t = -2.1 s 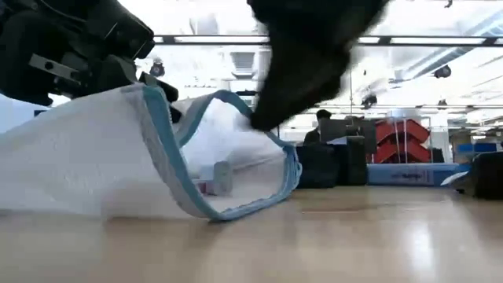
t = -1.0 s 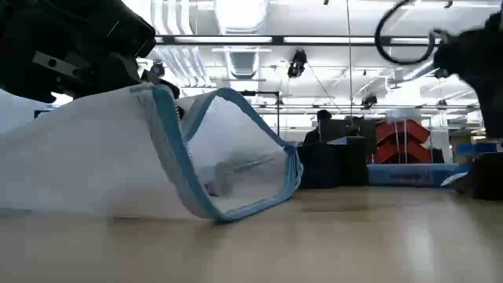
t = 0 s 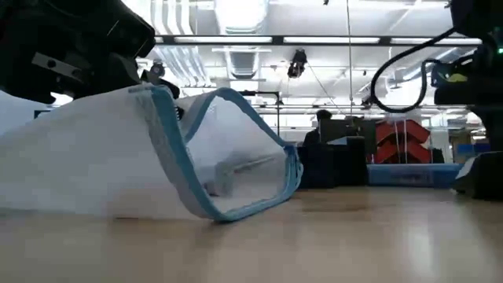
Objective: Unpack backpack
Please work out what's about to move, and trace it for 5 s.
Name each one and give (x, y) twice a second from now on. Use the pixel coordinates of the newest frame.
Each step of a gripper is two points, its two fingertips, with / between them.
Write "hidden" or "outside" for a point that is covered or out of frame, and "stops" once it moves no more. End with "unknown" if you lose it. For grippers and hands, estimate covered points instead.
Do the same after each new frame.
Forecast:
white paper packet: (476, 172) (468, 176) (461, 180) (435, 176) (372, 166) (296, 159) (247, 161) (244, 179) (255, 190) stops
left gripper: (183, 114)/(179, 93) (183, 114)/(179, 93) (183, 114)/(179, 93) (184, 111)/(180, 90) (186, 102)/(181, 83) (186, 97)/(181, 80) (183, 100)/(179, 84) (184, 102)/(179, 84) stops
right gripper: (499, 181)/(501, 181) (470, 185)/(494, 184) (441, 190)/(485, 187) (420, 184)/(446, 179) (361, 165)/(371, 161) (276, 154)/(292, 151) (222, 155)/(251, 150) (252, 147)/(289, 143) (385, 133)/(400, 126) (459, 159)/(467, 153) (475, 169)/(485, 165)

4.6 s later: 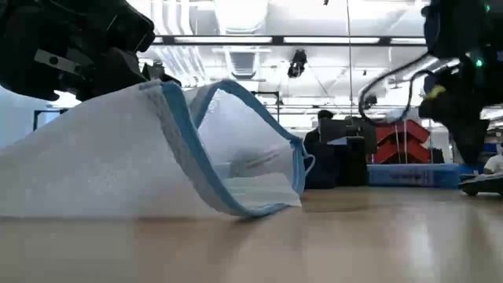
white paper packet: (256, 191) (256, 191) (256, 191) (253, 191) (251, 191) (251, 191) (252, 191) (255, 191) (257, 190) (247, 185) (233, 177)
purple wrapped packet: (489, 177) (489, 177) (489, 177) (489, 178) (465, 181) (450, 183) (428, 172) (396, 144) (365, 115) (328, 115) (290, 122)
dark fabric case: (307, 166) (307, 166) (307, 166) (307, 166) (289, 166) (283, 166) stops
right gripper: (470, 166)/(478, 161) (476, 169)/(487, 166) (482, 173)/(495, 171) (501, 171)/(501, 168) (468, 181)/(479, 176) (460, 182)/(468, 178) (439, 174)/(446, 170) (401, 150)/(408, 146) (362, 127)/(371, 123) (320, 126)/(330, 122) (277, 132)/(287, 127)

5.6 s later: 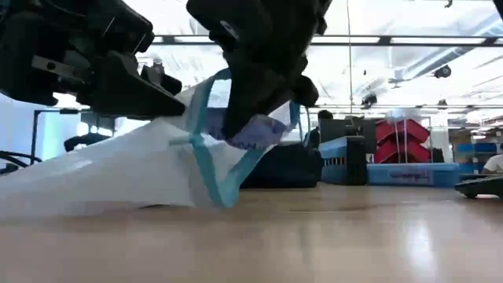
white mesh pouch with blue zipper: (157, 157) (157, 159) (158, 159) (160, 156) (160, 156) (160, 156) (161, 153) (162, 150) (163, 151) (151, 154) (148, 152)
purple wrapped packet: (245, 130) (243, 159) (241, 184) (239, 186) (239, 186) (239, 186) (240, 185) (245, 185) (247, 187) stops
flat black calculator: (489, 188) (489, 188) (489, 188) (489, 188) (489, 188) (488, 187) (481, 176) (426, 133) (316, 118) (229, 141) (218, 156)
left gripper: (185, 109)/(182, 86) (185, 107)/(182, 85) (185, 104)/(182, 84) (185, 104)/(182, 83) (185, 104)/(182, 83) (185, 104)/(182, 83) (185, 99)/(182, 81) (186, 92)/(182, 77) (186, 90)/(182, 76) (177, 88)/(179, 77) (173, 90)/(180, 73)
right gripper: (226, 139)/(236, 134) (225, 158)/(240, 154) (226, 164)/(249, 164) (288, 126)/(315, 131) (451, 113)/(457, 105) outside outside outside (313, 121)/(322, 97) (222, 153)/(226, 127) (227, 141)/(216, 112)

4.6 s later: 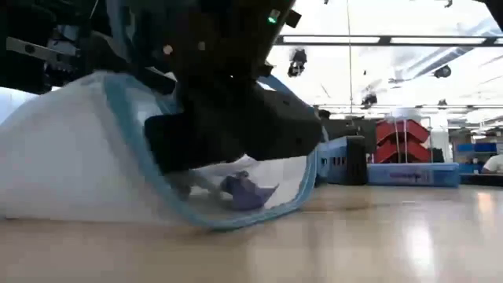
white mesh pouch with blue zipper: (148, 155) (148, 152) (146, 149) (145, 148) (145, 150) (143, 153) (138, 160) (140, 175) (141, 181) (139, 185) (140, 193)
purple wrapped packet: (248, 192) (248, 189) hidden hidden hidden (239, 193) (224, 195) (226, 196) (226, 197) (227, 197) (231, 197)
flat black calculator: (212, 143) (220, 159) (218, 155) (218, 154) (221, 156) (218, 159) (203, 162) (203, 163) (200, 164) (202, 164) (206, 165)
left gripper: (174, 88)/(178, 77) (173, 90)/(181, 72) (168, 88)/(176, 72) (165, 87)/(174, 73) (164, 89)/(177, 76) (160, 92)/(179, 79) (153, 99)/(185, 83) (164, 104)/(189, 95) (219, 99)/(242, 83) (262, 125)/(288, 114) (288, 165)/(311, 160)
right gripper: (206, 157)/(208, 130) (233, 138)/(219, 108) (208, 147)/(199, 126) (222, 135)/(217, 120) (296, 91)/(292, 75) (345, 78)/(345, 64) (310, 160)/(316, 152) (312, 171)/(314, 164) (316, 144)/(313, 138) (338, 140)/(334, 134) (351, 164)/(346, 158)

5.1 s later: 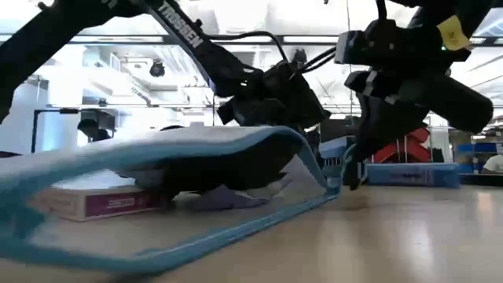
white mesh pouch with blue zipper: (141, 194) (153, 190) (163, 189) (170, 188) (173, 187) (178, 188) (187, 191) (194, 192) (197, 194) stops
flat black calculator: (207, 166) (228, 167) hidden hidden hidden hidden hidden hidden hidden hidden hidden
pink and white box: (98, 203) (153, 203) hidden hidden hidden hidden hidden hidden hidden hidden hidden
left gripper: (295, 171)/(316, 165) (308, 181)/(317, 178) (308, 181)/(314, 179) (307, 181)/(313, 179) (307, 181)/(313, 179) (303, 181)/(310, 179) (298, 181)/(304, 179) (292, 181)/(298, 179) (285, 181)/(291, 179) (278, 181)/(284, 179) (278, 181)/(284, 179)
right gripper: (351, 169)/(345, 163) (357, 172)/(351, 165) (377, 169)/(371, 163) (393, 189)/(386, 182) (373, 183)/(367, 175) (368, 177)/(363, 170) (389, 185)/(384, 178) (390, 188)/(386, 183) (360, 183)/(362, 181) (330, 179)/(338, 179) (329, 185)/(335, 183)

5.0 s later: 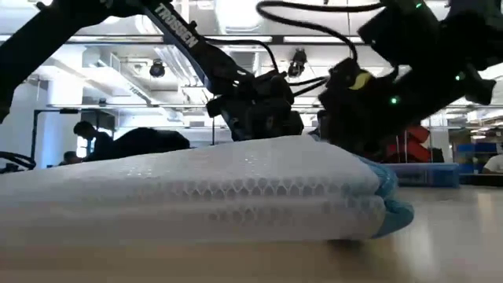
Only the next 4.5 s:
white mesh pouch with blue zipper: (200, 195) (200, 195) (189, 196) (201, 187) (236, 171) (232, 172) (224, 171) (271, 166) (318, 161) (321, 163)
flat black calculator: hidden hidden hidden hidden (287, 171) (283, 172) (279, 172) (344, 176) (409, 181) (405, 179)
right gripper: (329, 185)/(335, 183) (344, 193)/(349, 190) (354, 201)/(354, 195) outside outside (385, 193)/(390, 189) (334, 187)/(340, 185) outside outside outside

